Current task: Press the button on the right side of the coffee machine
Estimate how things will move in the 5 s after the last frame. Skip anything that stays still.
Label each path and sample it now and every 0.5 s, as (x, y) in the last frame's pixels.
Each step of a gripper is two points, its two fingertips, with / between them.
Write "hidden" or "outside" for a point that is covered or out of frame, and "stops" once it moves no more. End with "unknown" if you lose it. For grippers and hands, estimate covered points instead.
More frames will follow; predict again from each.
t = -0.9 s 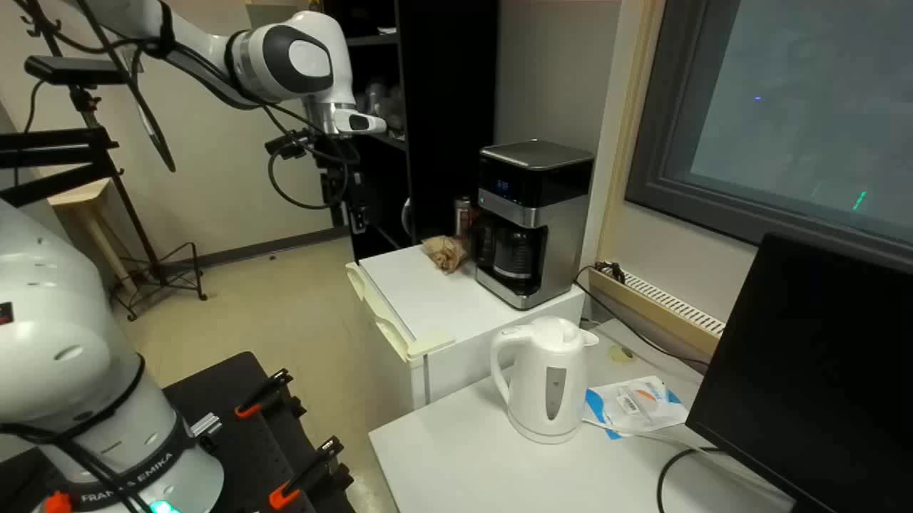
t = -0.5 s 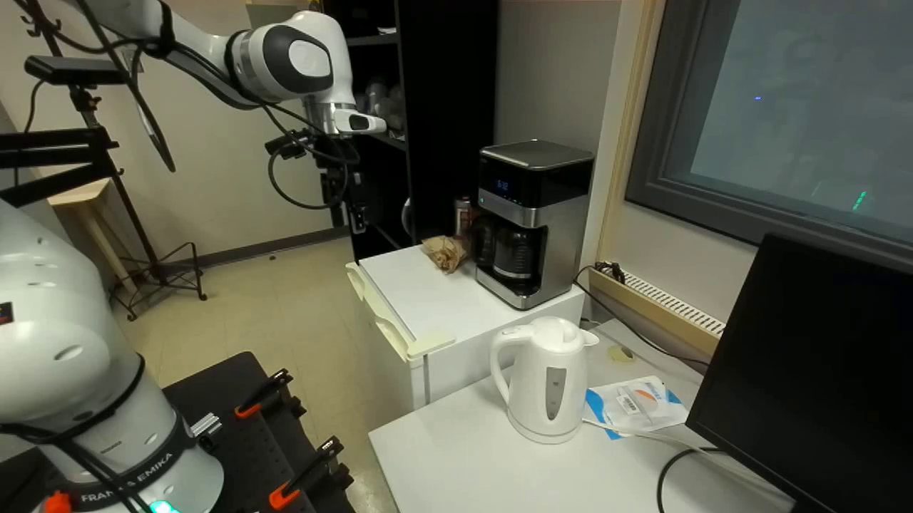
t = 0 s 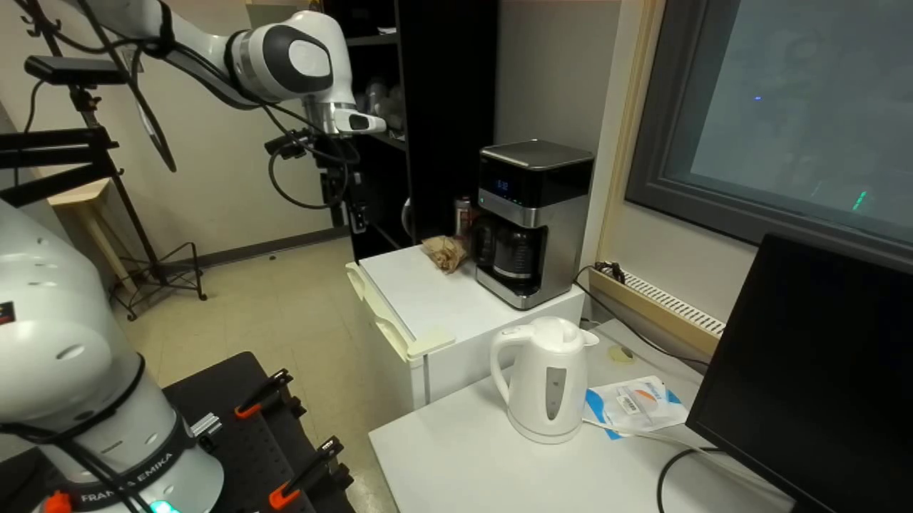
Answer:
gripper: (362, 232)/(343, 228) (387, 227)/(364, 226) (429, 225)/(402, 233) (458, 226)/(439, 234) (474, 221)/(471, 223) (490, 214)/(489, 215) (504, 210)/(503, 210) (510, 208)/(509, 209) (512, 211)/(511, 212) (514, 203)/(514, 203) (514, 204)/(514, 204)

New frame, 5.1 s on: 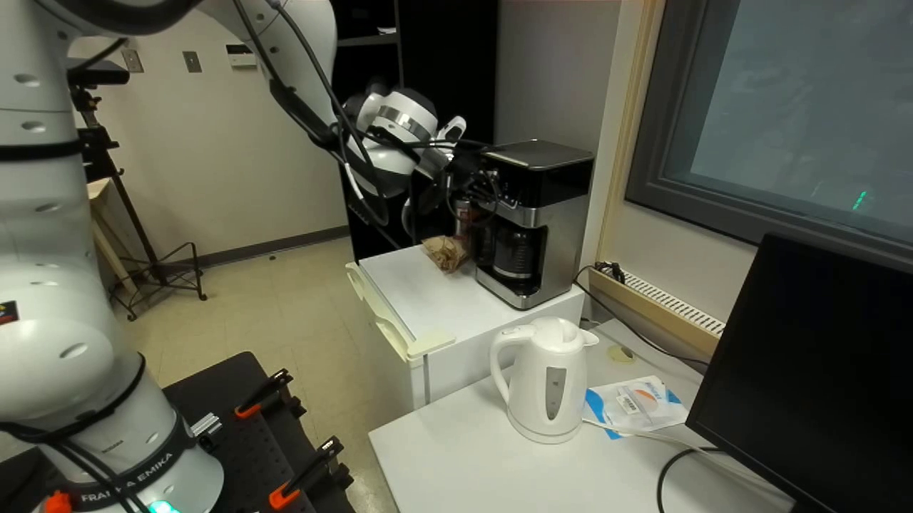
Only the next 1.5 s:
gripper: (514, 205)/(514, 205) (512, 206)/(511, 206) (506, 204)/(505, 204) (475, 195)/(475, 195)

